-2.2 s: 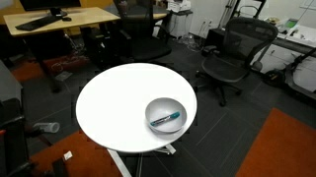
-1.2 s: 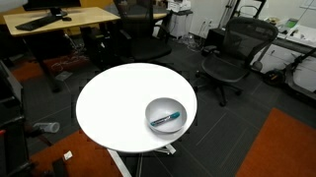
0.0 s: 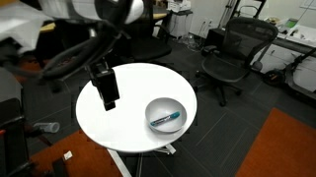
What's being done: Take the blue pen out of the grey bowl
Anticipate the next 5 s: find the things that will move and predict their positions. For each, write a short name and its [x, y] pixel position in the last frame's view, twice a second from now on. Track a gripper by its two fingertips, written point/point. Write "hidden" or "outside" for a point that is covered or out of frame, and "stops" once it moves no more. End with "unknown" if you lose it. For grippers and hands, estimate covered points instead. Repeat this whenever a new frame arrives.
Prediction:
blue marker pen: [165, 118] [165, 118] [165, 118] [165, 118] [165, 118] [165, 118] [165, 118] [165, 118] [165, 118] [166, 115] [166, 104]
gripper: [111, 107]/[98, 85] [138, 105]/[126, 85] [158, 103]/[145, 87] [164, 110]/[152, 95] [171, 116]/[159, 101] [174, 120]/[162, 106] [173, 122]/[162, 108] [172, 124]/[162, 110] [169, 122]/[165, 116] [168, 120]/[166, 117] [173, 114]/[171, 111]

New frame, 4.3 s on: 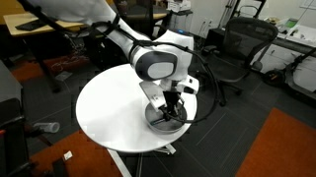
blue marker pen: [165, 118] [166, 108] [167, 97] [166, 86] [145, 71] [125, 61] [114, 61] [114, 63] [113, 66] [110, 68] [108, 69]
gripper: [168, 120]/[166, 118] [171, 117]/[169, 114] [176, 106]/[174, 103] [170, 88]/[168, 85] [148, 73]/[146, 70] [128, 63]/[127, 61] [115, 63]/[116, 61] [116, 65]/[117, 63] [115, 67]/[116, 66] [111, 71]/[112, 69] [110, 72]/[110, 71]

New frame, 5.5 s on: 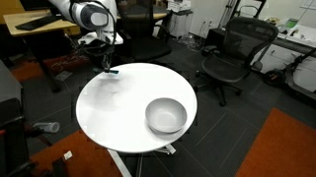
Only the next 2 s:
blue marker pen: [106, 71] [111, 75] [114, 79] stops
gripper: [107, 72]/[108, 71] [113, 76]/[114, 75] [115, 77]/[117, 72] [119, 72]/[121, 64] [119, 68]/[119, 58]

